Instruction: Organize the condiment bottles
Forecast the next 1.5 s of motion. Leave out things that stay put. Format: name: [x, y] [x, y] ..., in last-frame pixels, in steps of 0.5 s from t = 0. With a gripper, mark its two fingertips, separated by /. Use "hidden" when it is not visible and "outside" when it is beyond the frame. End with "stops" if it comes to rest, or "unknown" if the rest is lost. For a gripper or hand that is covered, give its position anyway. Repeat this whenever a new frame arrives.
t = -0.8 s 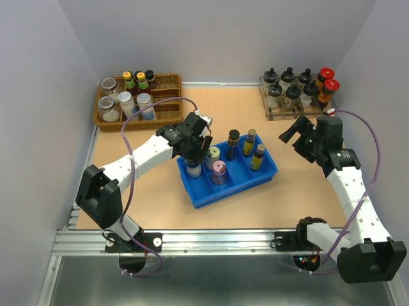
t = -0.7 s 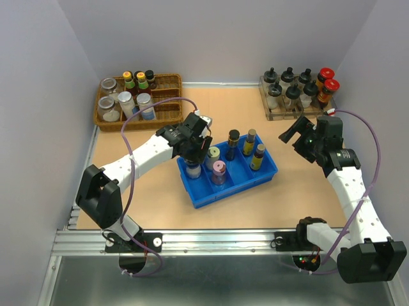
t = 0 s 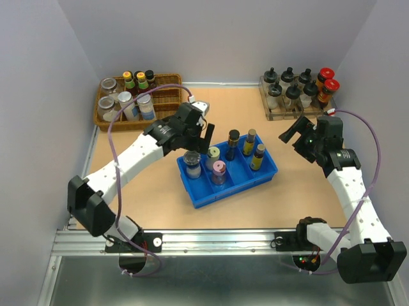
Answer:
robot's left gripper: [185, 140]/[207, 148] [166, 105]/[192, 112] [157, 98]/[184, 106] [156, 97]/[184, 104]
robot's right gripper: [280, 135]/[296, 148] [284, 149]/[301, 163] [296, 159]/[307, 175] [295, 164]/[305, 181]

